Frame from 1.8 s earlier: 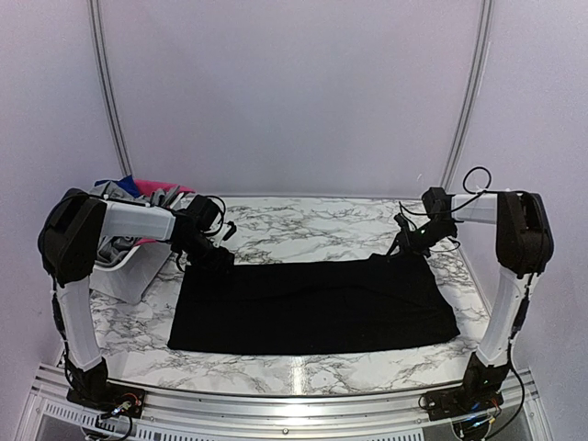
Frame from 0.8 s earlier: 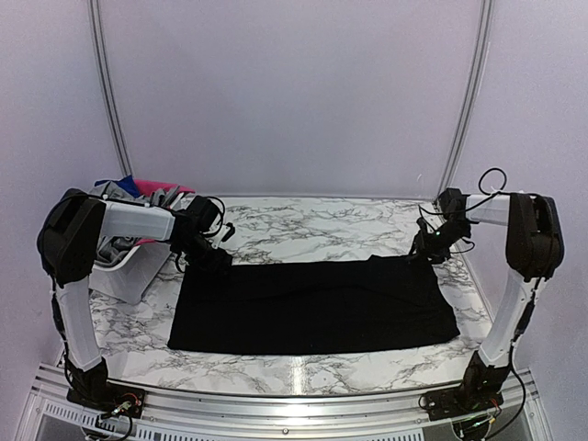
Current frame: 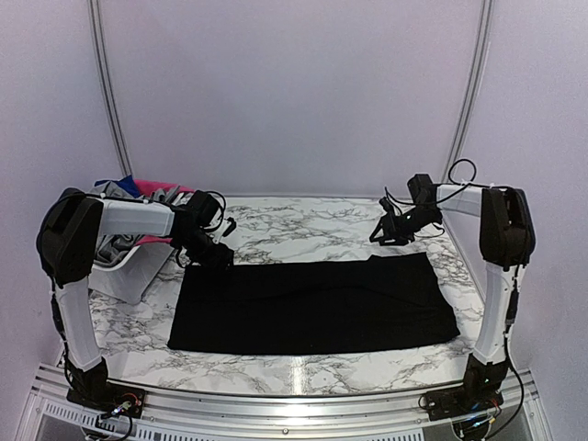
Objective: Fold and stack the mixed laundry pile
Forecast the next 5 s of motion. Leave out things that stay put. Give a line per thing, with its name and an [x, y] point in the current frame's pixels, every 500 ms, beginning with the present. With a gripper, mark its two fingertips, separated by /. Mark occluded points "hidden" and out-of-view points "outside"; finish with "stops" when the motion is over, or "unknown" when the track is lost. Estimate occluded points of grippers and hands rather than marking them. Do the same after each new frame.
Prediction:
robot's left gripper: [213, 261]/[231, 269] [213, 261]/[231, 269] [214, 260]/[232, 268] [208, 249]/[234, 261] [199, 255]/[225, 267] [195, 253]/[222, 266] stops
robot's right gripper: [370, 240]/[379, 244] [364, 253]/[370, 256] [367, 254]/[367, 254] [367, 264]/[367, 264] [358, 296]/[358, 296] [357, 291]/[367, 293] [370, 276]/[381, 277] [394, 313]/[402, 314] [391, 284]/[404, 287] [396, 314]/[409, 316] [414, 300]/[426, 303]

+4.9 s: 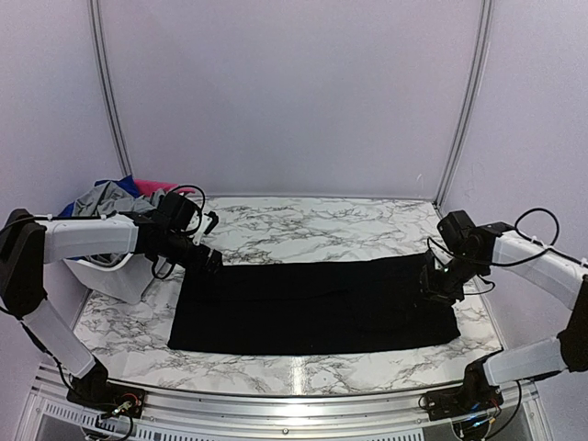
black t-shirt: [312, 306] [312, 306] [312, 306] [312, 306] [312, 306] [312, 306] [312, 306] [312, 304] [310, 291] [307, 280] [306, 286]
robot's left gripper: [194, 255]/[222, 268] [194, 255]/[221, 268] [194, 255]/[221, 269] [194, 255]/[222, 270] [195, 255]/[223, 268] [195, 255]/[223, 269] [197, 255]/[224, 267] [215, 261]/[242, 273] [198, 244]/[229, 255] [232, 239]/[259, 258] [229, 261]/[249, 289]
robot's right gripper: [414, 300]/[426, 304] [401, 285]/[409, 287] [418, 315]/[422, 316] [407, 291]/[417, 294] [391, 303]/[399, 305] [412, 306]/[421, 309] [413, 300]/[424, 305] [395, 292]/[405, 295] [383, 254]/[392, 256] [375, 213]/[388, 215] [381, 254]/[394, 257]

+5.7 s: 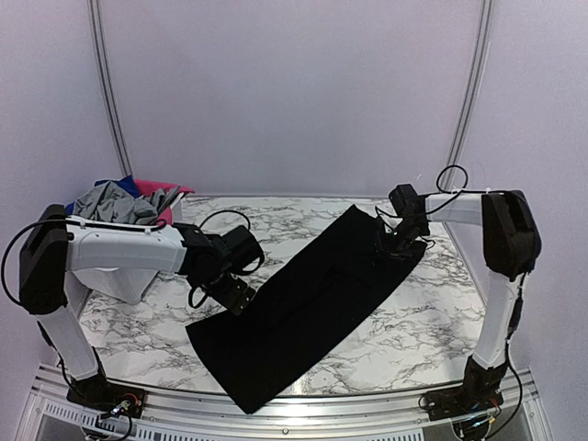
black t-shirt: [305, 304] [292, 292] [297, 293] [307, 298] [313, 301] [313, 301] [308, 290] [306, 285] stops
robot's left gripper: [212, 282]/[243, 304] [194, 266]/[226, 274] [237, 317]/[246, 325] [281, 358]/[288, 365] [271, 298]/[283, 303] [286, 257]/[296, 259] [257, 254]/[265, 254] [250, 248]/[267, 248] [218, 220]/[252, 227] [228, 328]/[248, 338] [235, 365]/[251, 365]
robot's right gripper: [372, 260]/[382, 261] [337, 228]/[342, 228] [327, 206]/[339, 206] [342, 213]/[355, 214] [347, 240]/[357, 240] [341, 255]/[348, 255] [327, 236]/[333, 235] [330, 229]/[344, 228] [369, 179]/[397, 175] [369, 305]/[383, 302] [367, 358]/[379, 358]

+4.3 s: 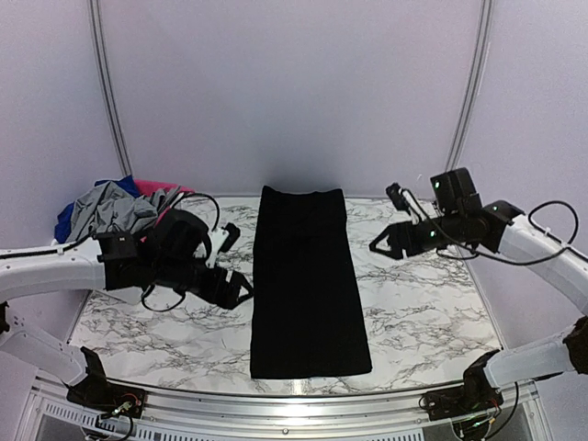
black t-shirt: [306, 285] [306, 285] [306, 288] [306, 292] [306, 296] [306, 282] [306, 265] [306, 256] stops
robot's left gripper: [224, 281]/[253, 293] [230, 362]/[246, 364] [245, 368]/[259, 367] [257, 372]/[264, 371] [262, 390]/[262, 390] [268, 344]/[268, 344] [269, 284]/[269, 284] [269, 256]/[269, 256] [269, 254]/[269, 254] [251, 244]/[264, 240] [268, 267]/[275, 266]
robot's right gripper: [370, 247]/[387, 243] [368, 354]/[381, 353] [364, 362]/[374, 363] [359, 364]/[364, 364] [355, 386]/[355, 386] [349, 333]/[349, 333] [353, 277]/[353, 277] [341, 253]/[341, 253] [344, 252]/[344, 252] [345, 236]/[358, 240] [320, 254]/[329, 257]

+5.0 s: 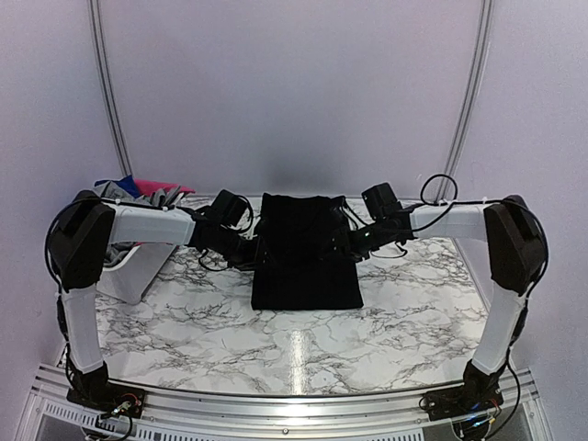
black t-shirt: [306, 254] [306, 254] [306, 254] [306, 254] [306, 255] [305, 262] [305, 270] [305, 281] [304, 270] [302, 277] [298, 297]
robot's left gripper: [268, 267]/[275, 266] [260, 263]/[268, 261] [286, 295]/[293, 294] [254, 309]/[262, 306] [245, 311]/[254, 309] [256, 308]/[259, 308] [258, 325]/[258, 325] [259, 330]/[259, 330] [260, 264]/[260, 264] [259, 286]/[259, 286] [243, 299]/[243, 299]
robot's right gripper: [320, 254]/[329, 257] [330, 270]/[338, 274] [322, 291]/[329, 295] [349, 297]/[355, 302] [363, 302]/[372, 305] [359, 303]/[362, 304] [360, 314]/[360, 314] [369, 318]/[369, 318] [354, 259]/[354, 259] [345, 279]/[345, 279] [355, 289]/[355, 289]

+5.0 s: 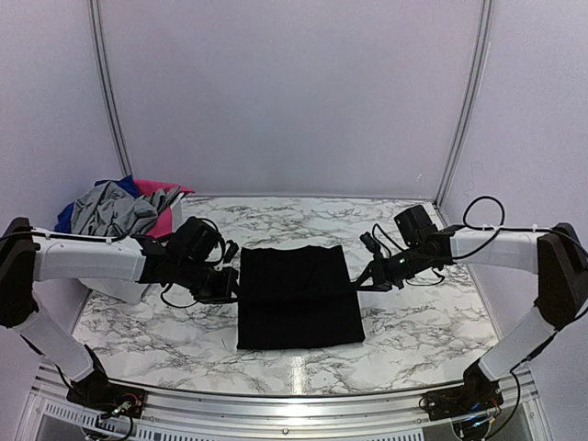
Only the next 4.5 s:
black t-shirt: [298, 299] [297, 288] [296, 279] [297, 277] [299, 275] [301, 271] [301, 271] [301, 268] [299, 289] [297, 309]
robot's left gripper: [243, 298]/[243, 298] [244, 260]/[244, 260] [246, 241]/[246, 241] [249, 248]/[249, 248] [252, 240]/[252, 240] [244, 241]/[256, 237] [260, 242]/[274, 240] [272, 246]/[282, 241] [261, 244]/[271, 238] [252, 280]/[265, 277]
robot's right gripper: [354, 287]/[354, 287] [347, 249]/[347, 249] [338, 237]/[338, 237] [341, 238]/[341, 238] [349, 236]/[349, 236] [344, 226]/[351, 230] [336, 220]/[346, 227] [320, 239]/[325, 248] [333, 238]/[336, 246] [344, 285]/[349, 292]

